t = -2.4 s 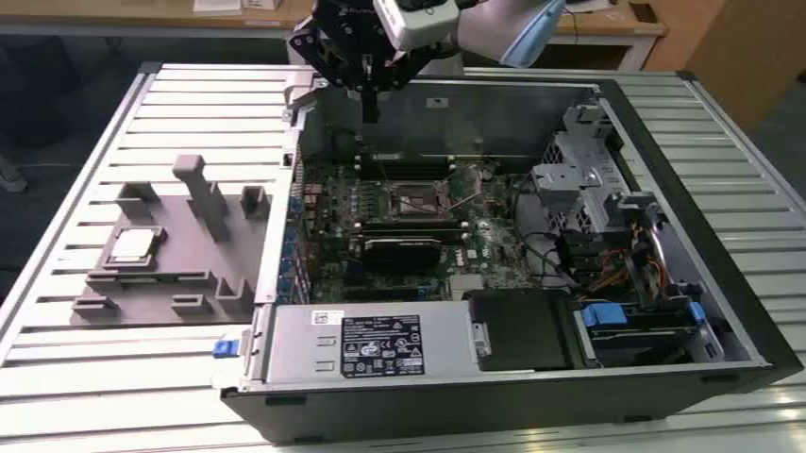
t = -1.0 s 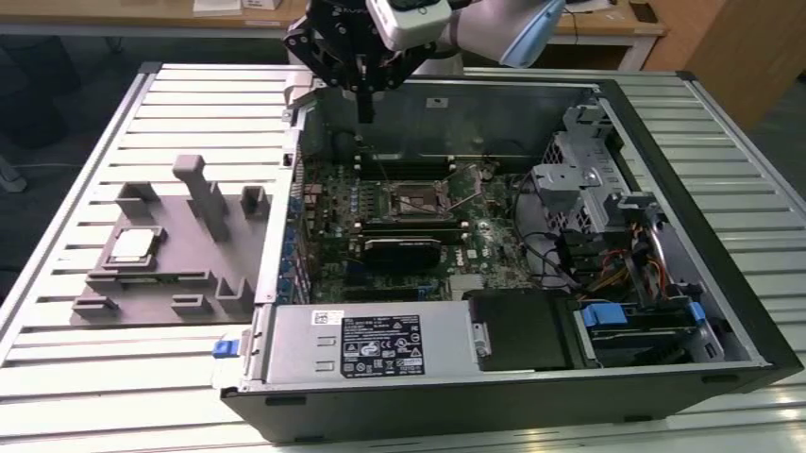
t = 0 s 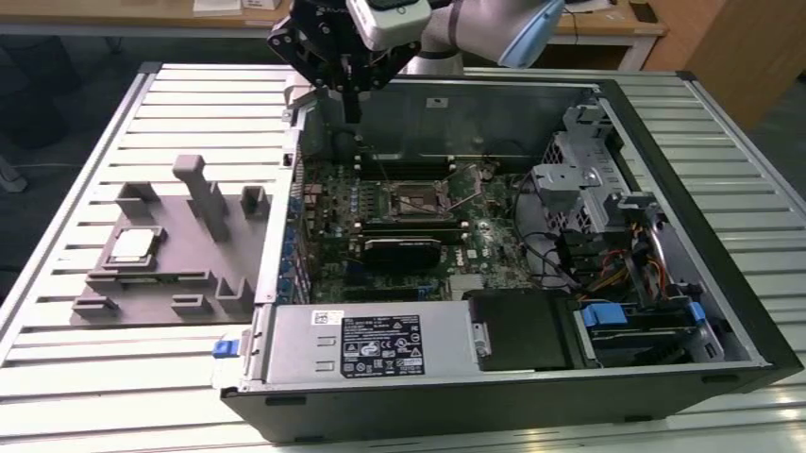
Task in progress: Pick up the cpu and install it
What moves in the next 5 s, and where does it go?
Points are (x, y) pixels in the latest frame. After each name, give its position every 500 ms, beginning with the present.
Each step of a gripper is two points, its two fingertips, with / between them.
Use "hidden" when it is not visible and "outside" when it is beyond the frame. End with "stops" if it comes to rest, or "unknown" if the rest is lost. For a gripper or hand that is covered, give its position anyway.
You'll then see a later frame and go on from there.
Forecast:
gripper: (355, 118)/(354, 118) (348, 118)/(348, 118) (343, 118)/(342, 118) (338, 118)/(337, 118) (332, 118)/(332, 118) (326, 118)/(326, 118) (322, 118)/(321, 118) (317, 118)/(316, 118) (310, 118)/(310, 118) (302, 118)/(301, 118) (293, 118)/(292, 118)

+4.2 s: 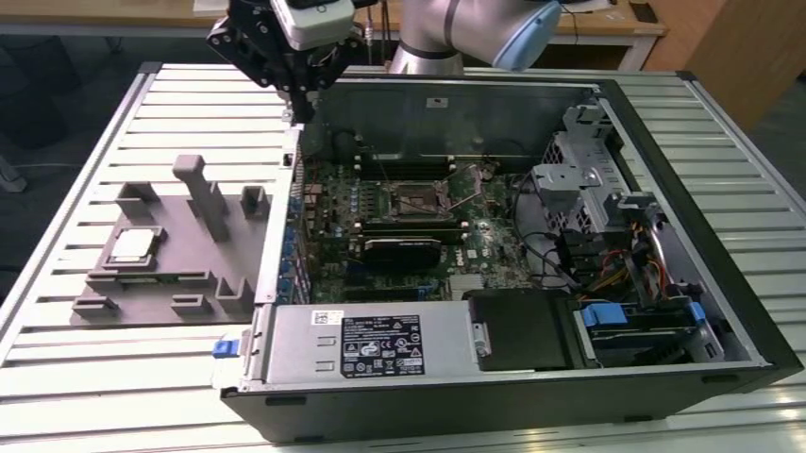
gripper: (307, 118)/(306, 118) (298, 118)/(297, 118) (289, 118)/(289, 118) (281, 118)/(280, 118) (274, 118)/(274, 118) (268, 118)/(267, 118) (261, 118)/(261, 118) (254, 118)/(254, 118) (248, 118)/(247, 118) (240, 118)/(240, 118) (233, 118)/(233, 118)

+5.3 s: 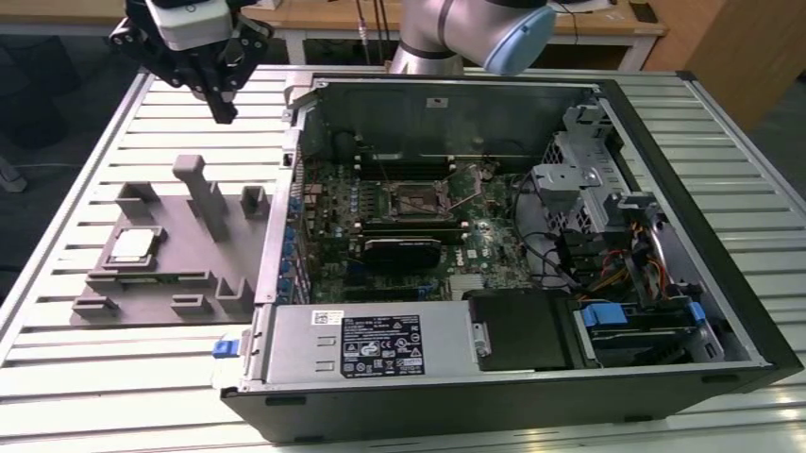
gripper: (229, 118)/(228, 118) (222, 118)/(221, 118) (214, 118)/(214, 118) (207, 119)/(206, 119) (198, 120)/(197, 120) (191, 122)/(190, 122) (184, 125)/(183, 125) (177, 127)/(176, 127) (170, 129)/(170, 129) (163, 132)/(163, 132) (158, 136)/(158, 136)

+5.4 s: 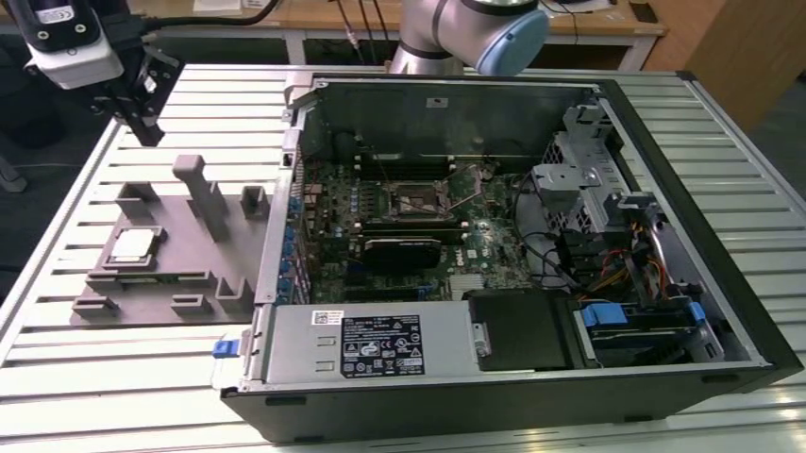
gripper: (155, 140)/(155, 140) (153, 144)/(152, 144) (150, 147)/(149, 147) (147, 151)/(146, 151) (143, 154)/(143, 154) (139, 157)/(139, 157) (136, 160)/(135, 160) (133, 163)/(132, 163) (130, 165)/(129, 165) stops

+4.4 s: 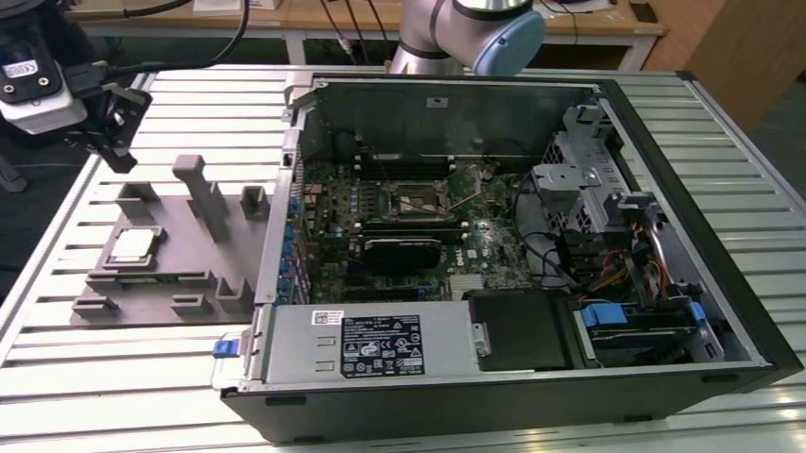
gripper: (128, 167)/(128, 167) (128, 168)/(127, 167) (127, 168)/(127, 167) (126, 168)/(126, 168) (123, 170)/(123, 170) (121, 174)/(120, 174) (119, 177)/(119, 177) (117, 181)/(116, 181) (115, 184)/(114, 184) (113, 187)/(112, 187) (112, 190)/(111, 190)

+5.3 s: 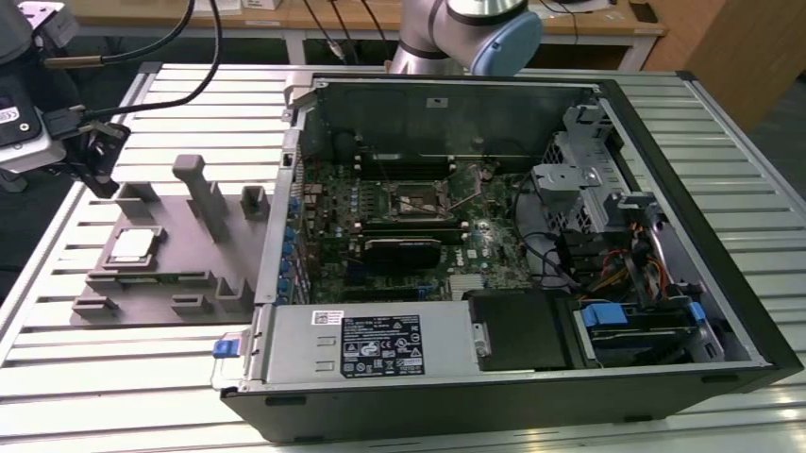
gripper: (111, 192)/(111, 192) (113, 196)/(112, 196) (116, 201)/(116, 201) (119, 206)/(118, 206) (122, 211)/(121, 211) (124, 217)/(124, 217) (125, 221)/(125, 221) (127, 226)/(126, 226) (129, 230)/(128, 230) stops

